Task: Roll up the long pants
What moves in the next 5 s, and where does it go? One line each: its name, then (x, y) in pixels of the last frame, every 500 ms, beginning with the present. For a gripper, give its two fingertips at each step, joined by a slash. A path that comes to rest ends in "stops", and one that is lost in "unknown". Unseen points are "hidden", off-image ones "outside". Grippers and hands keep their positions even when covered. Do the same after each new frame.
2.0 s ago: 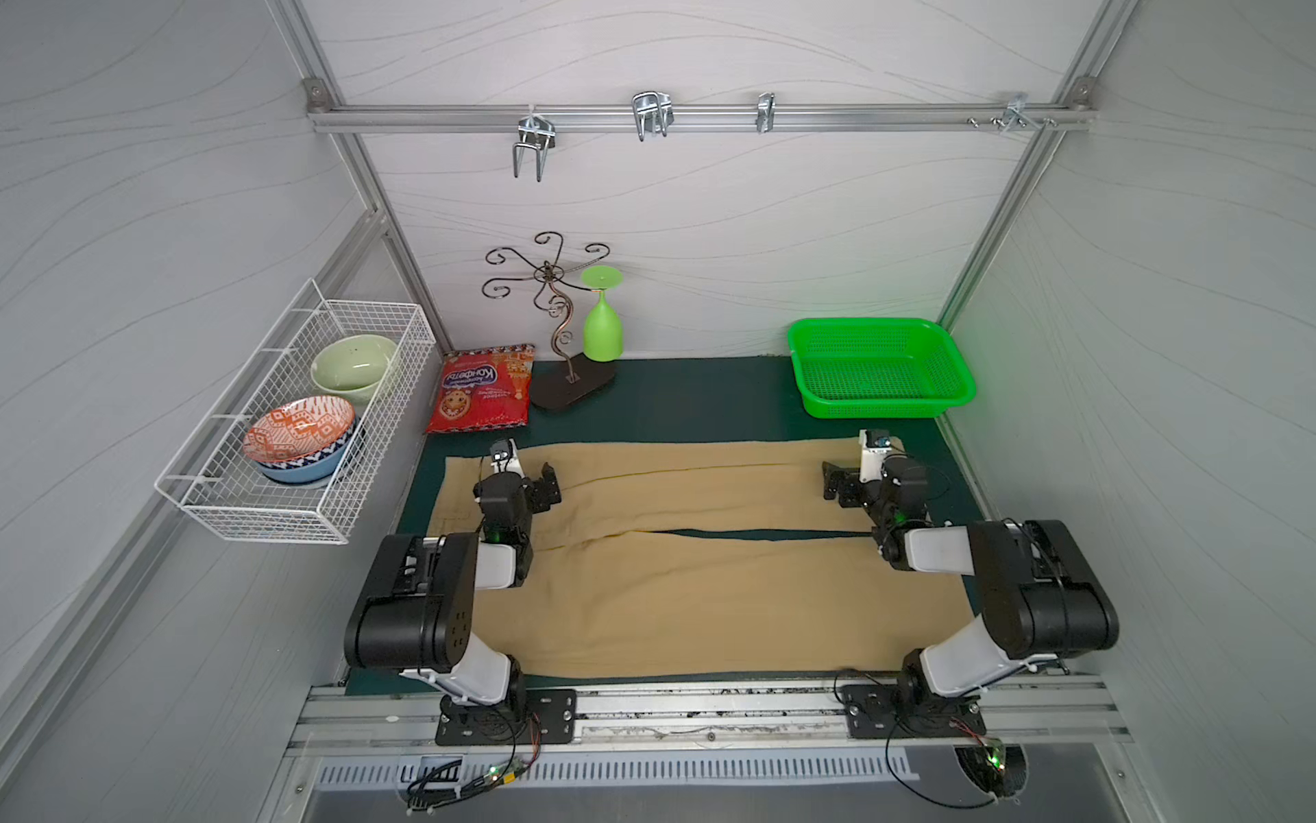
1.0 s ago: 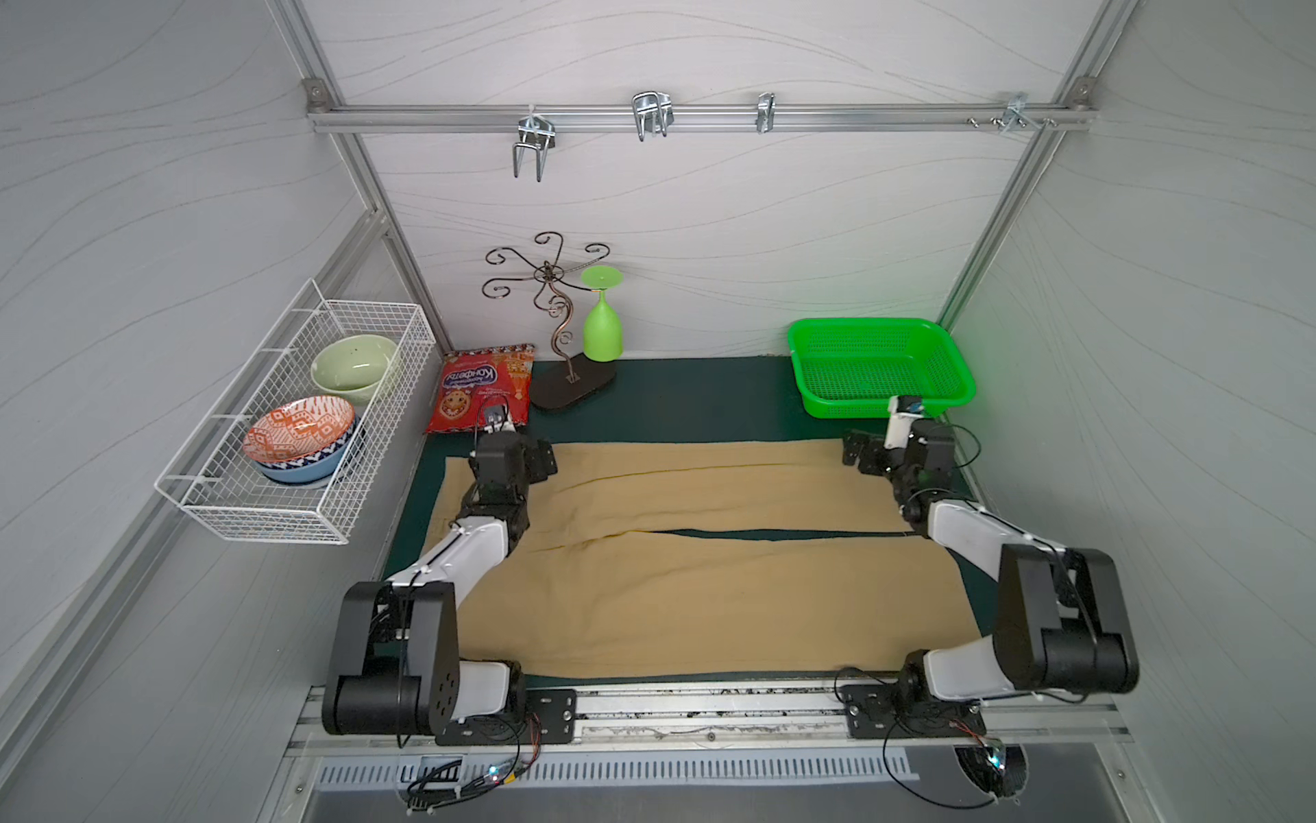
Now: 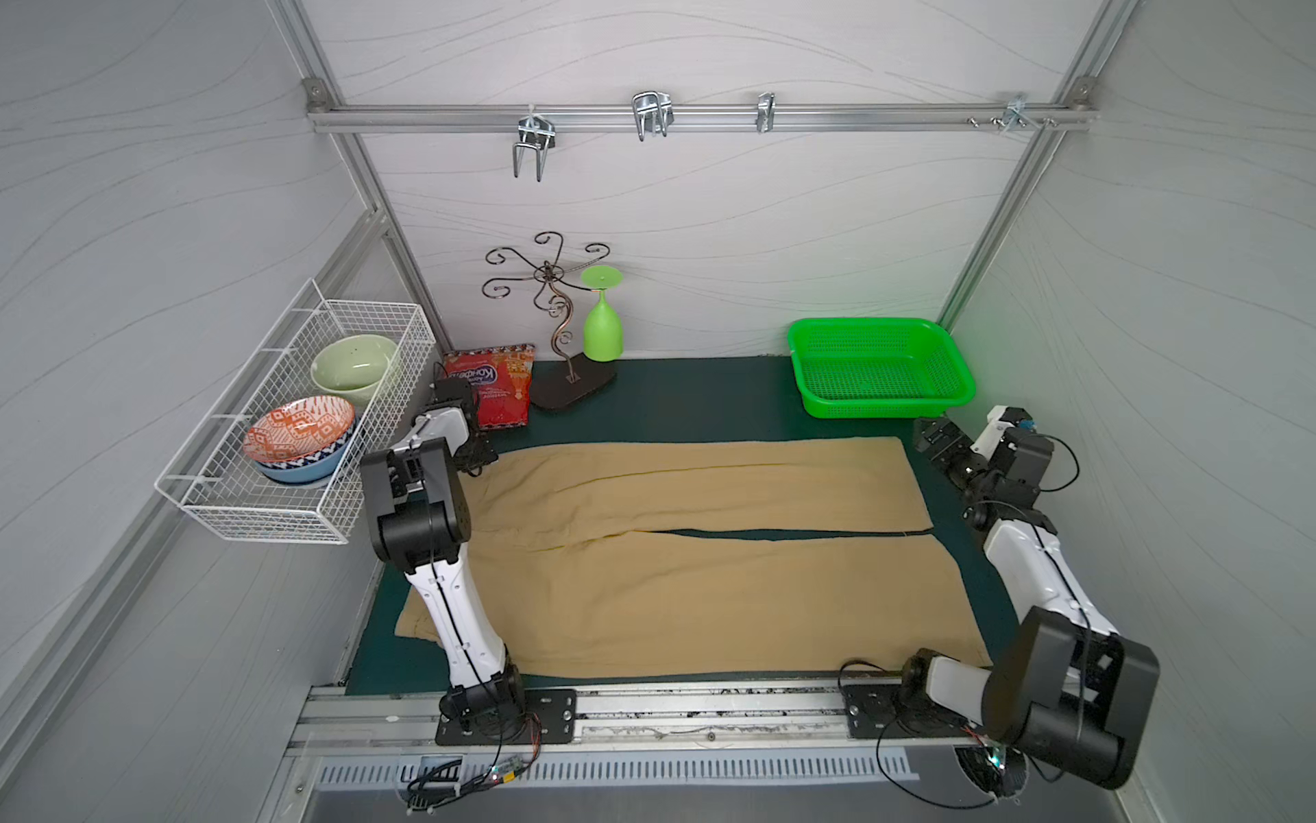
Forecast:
tan long pants: (689, 562) (689, 562) (689, 562) (689, 562) (689, 562) (689, 562) (689, 561) (689, 560) (690, 560) (701, 535) (722, 499)
robot's left gripper: (434, 477)/(479, 462) (472, 467)/(474, 467) (475, 465)/(477, 464) (471, 462)/(473, 461) (470, 462)/(472, 461) (468, 462)/(470, 461) (468, 462)/(470, 461) (469, 459)/(471, 458) (462, 454)/(464, 453) (479, 419)/(481, 418) (489, 354)/(491, 353)
robot's right gripper: (922, 421)/(955, 450) (935, 426)/(965, 459) (895, 424)/(927, 449) (884, 440)/(916, 459) (874, 449)/(899, 462) (887, 435)/(923, 450) (881, 448)/(887, 451) (888, 441)/(889, 441) (912, 438)/(913, 439) (980, 436)/(981, 437) (992, 413)/(993, 414)

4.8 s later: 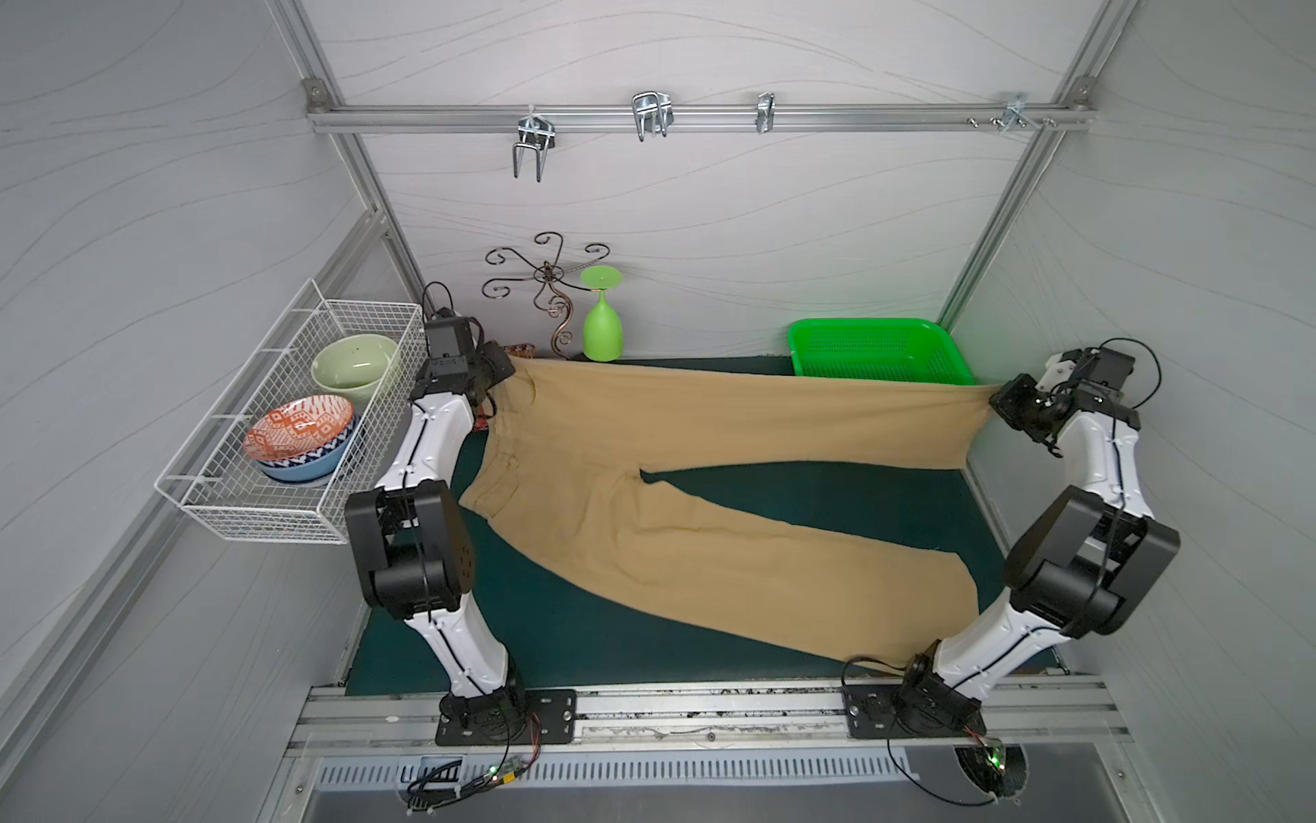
tan long pants: (714, 496) (735, 503) (748, 515) (746, 526) (731, 529) (726, 529) (723, 527) (721, 523) (720, 521) (711, 527) (699, 533)
robot's left gripper: (494, 361)/(496, 359) (485, 386)/(487, 384) (471, 390)/(473, 390) (449, 443)/(453, 440) (427, 458)/(458, 434) (436, 468)/(467, 438) (520, 455)/(535, 447) (504, 506)/(514, 497) (503, 488)/(516, 476) (511, 471)/(526, 459) (464, 529)/(474, 511)
robot's right gripper: (998, 400)/(999, 400) (986, 449)/(987, 449) (988, 484)/(989, 486) (999, 537)/(1008, 560) (1018, 489)/(1036, 552) (841, 476)/(878, 505) (818, 534)/(837, 541) (816, 527)/(828, 531) (813, 493)/(827, 498) (822, 519)/(846, 527) (816, 509)/(839, 517)

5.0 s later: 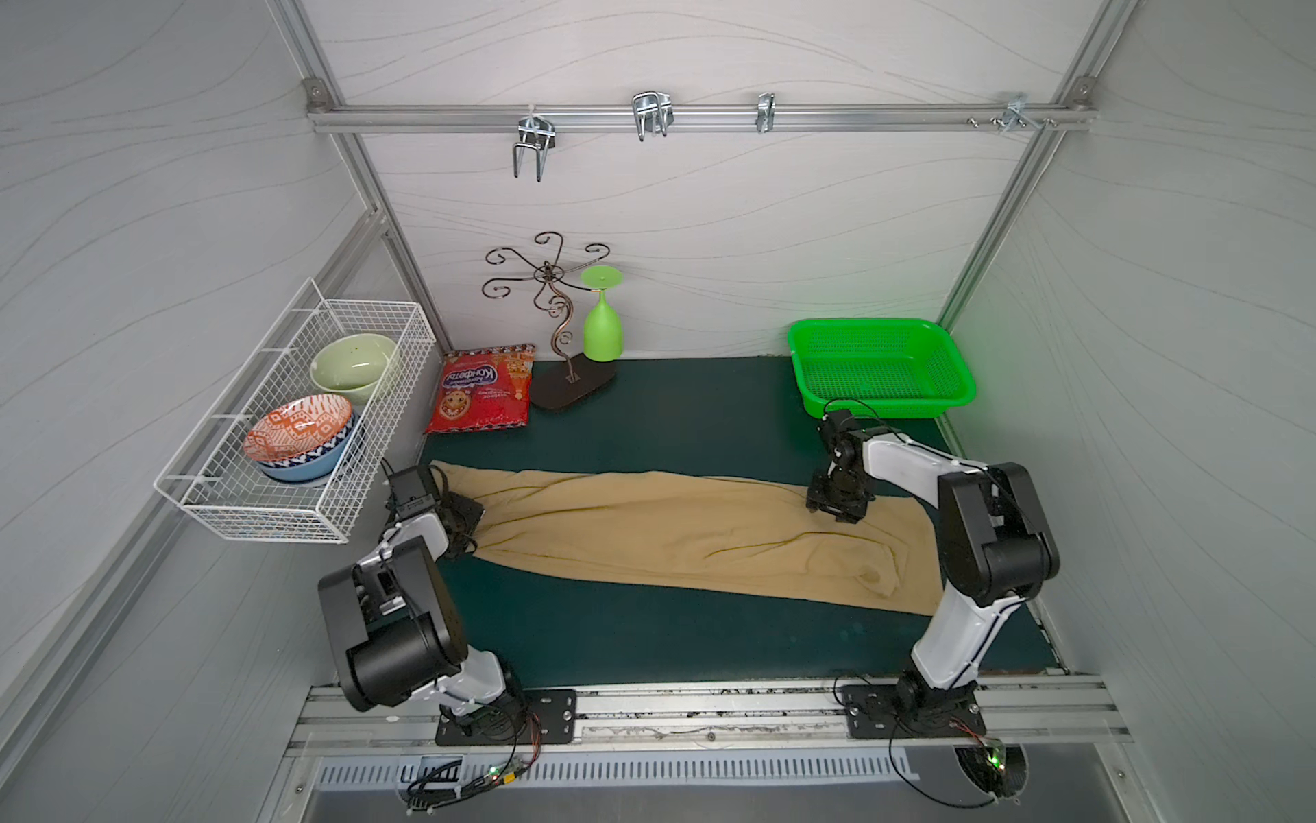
robot's left gripper: (464, 529)/(474, 511) (456, 540)/(466, 520) (459, 522)/(471, 502) (457, 518)/(469, 497) (454, 519)/(465, 499) (453, 520)/(468, 492) (453, 514)/(475, 471) (448, 525)/(474, 480) (463, 529)/(493, 489) stops
robot's right gripper: (816, 509)/(839, 517) (856, 477)/(886, 494) (873, 518)/(900, 541) (888, 523)/(889, 524) (924, 492)/(942, 505) (873, 507)/(892, 523) (886, 513)/(886, 514) (940, 509)/(950, 520) (896, 505)/(924, 535) (899, 515)/(900, 516) (889, 511)/(909, 526)

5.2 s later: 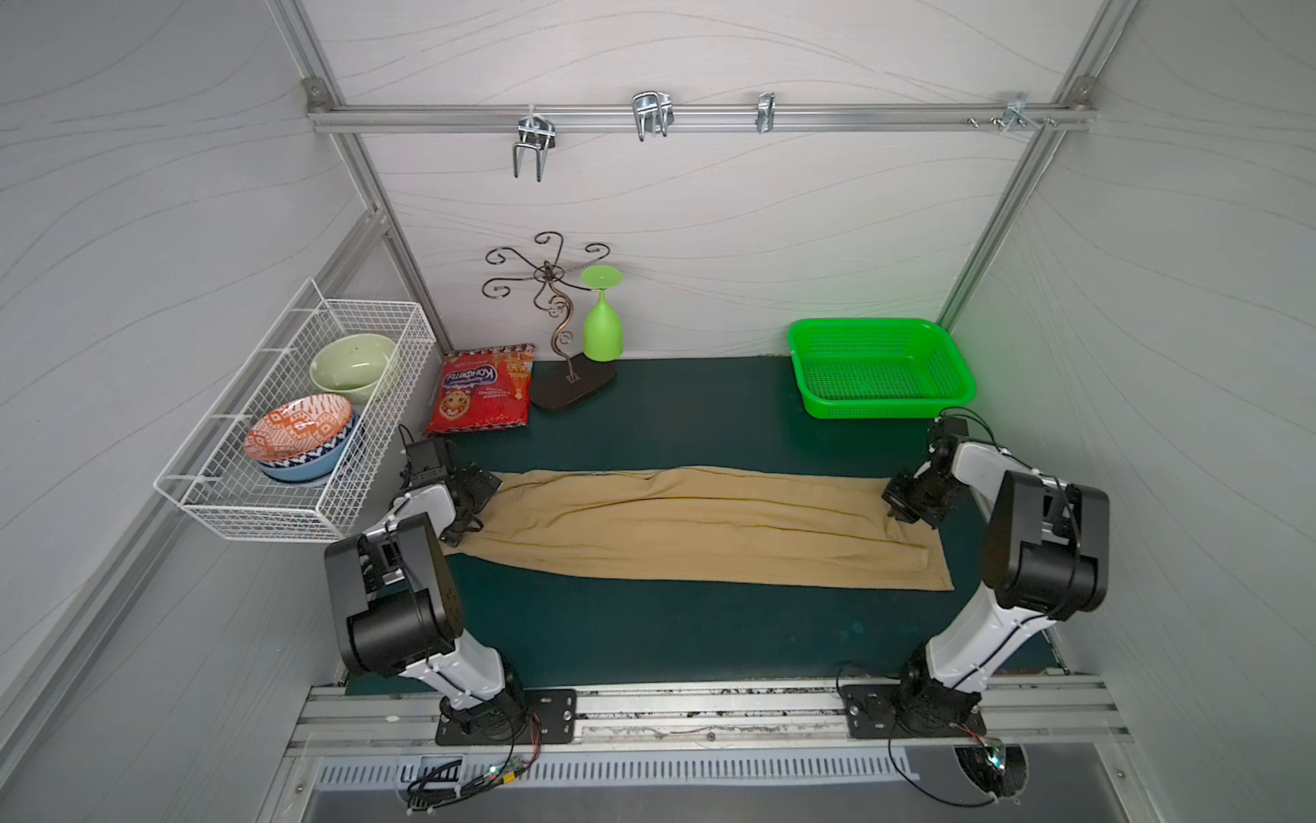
robot's left gripper: (462, 522)/(492, 484) (458, 523)/(488, 483) (456, 526)/(486, 486) (465, 512)/(487, 488) stops
robot's right gripper: (894, 515)/(895, 516) (923, 492)/(923, 492) (924, 490)/(947, 509) (835, 464)/(865, 477) (720, 558)/(746, 540) (701, 550)/(719, 525) (708, 537)/(708, 537) (713, 557)/(713, 557) (736, 542)/(760, 524) (697, 507)/(719, 492) (688, 502)/(702, 490)

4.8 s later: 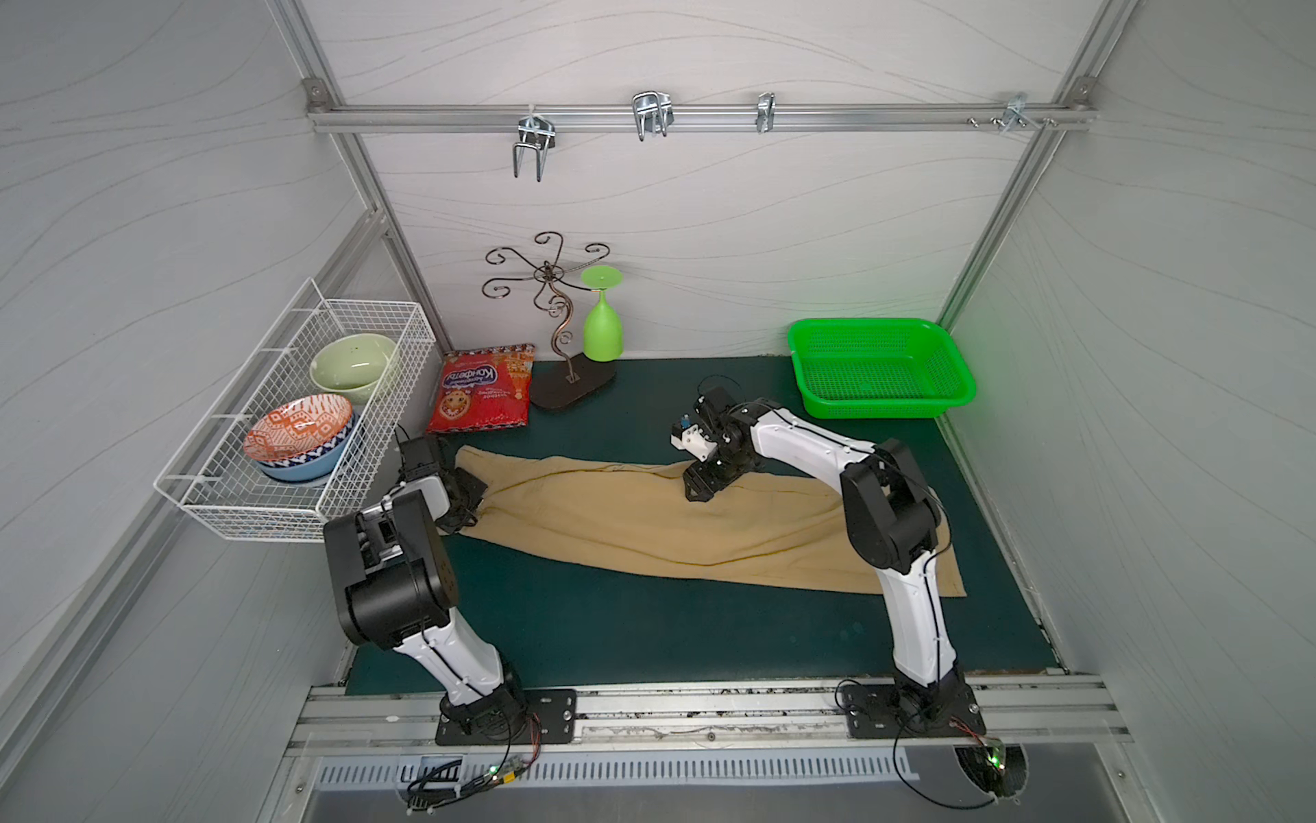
tan long pants: (705, 523) (705, 523) (704, 520) (698, 518) (694, 518) (693, 518) (692, 517) (714, 510) (773, 495) (725, 493) (663, 492)
robot's left gripper: (470, 503)/(472, 500) (470, 503)/(472, 500) (468, 504)/(471, 501) (456, 512)/(462, 504) (446, 518)/(455, 506) (445, 522)/(454, 509) (446, 521)/(455, 508) (463, 515)/(472, 504) (531, 495)/(542, 485) (498, 502)/(534, 469) (450, 528)/(487, 489)
robot's right gripper: (689, 497)/(708, 482) (693, 498)/(693, 497) (698, 475)/(698, 475) (694, 458)/(714, 441) (932, 457)/(973, 488) (904, 489)/(931, 528) (881, 507)/(888, 515) (933, 479)/(934, 480) (990, 460)/(992, 461) (861, 437)/(862, 437) (651, 422)/(653, 423)

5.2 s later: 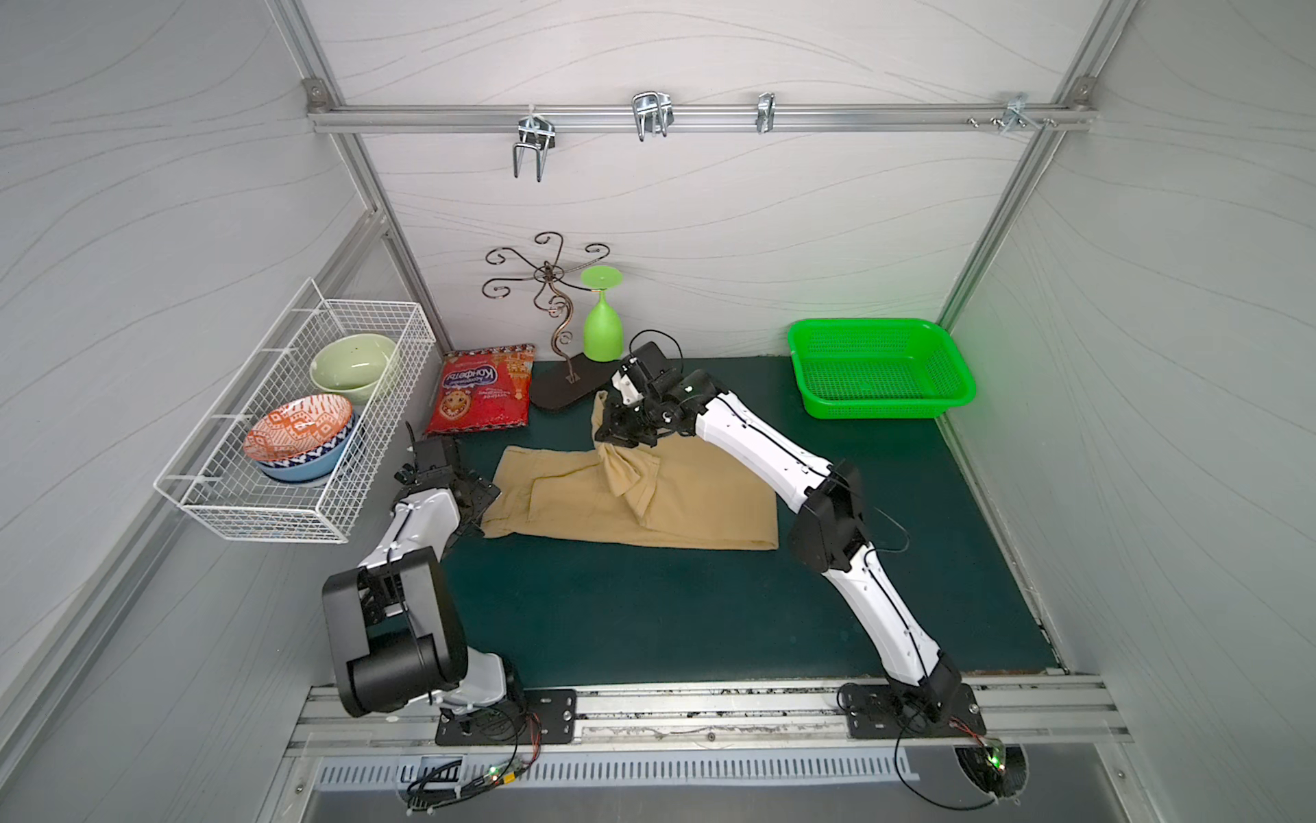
tan long pants: (646, 492) (633, 493) (625, 493) (623, 492) (623, 492) (617, 489) (641, 498) (684, 515) stops
robot's left gripper: (446, 535)/(482, 496) (446, 547)/(482, 508) (439, 550)/(475, 511) (438, 531)/(473, 490) (540, 457)/(551, 449) (524, 500)/(537, 489) (559, 468)/(573, 461) (651, 427)/(672, 426) (575, 421)/(605, 411) (621, 452)/(644, 445) (653, 430)/(656, 430)
robot's right gripper: (601, 433)/(602, 433) (554, 431)/(556, 432) (512, 439)/(526, 464) (519, 370)/(533, 409) (671, 436)/(671, 437) (719, 494)/(719, 494) (727, 537)/(727, 537) (721, 591)/(724, 591) (738, 471)/(747, 473) (678, 436)/(679, 437) (709, 443)/(710, 443)

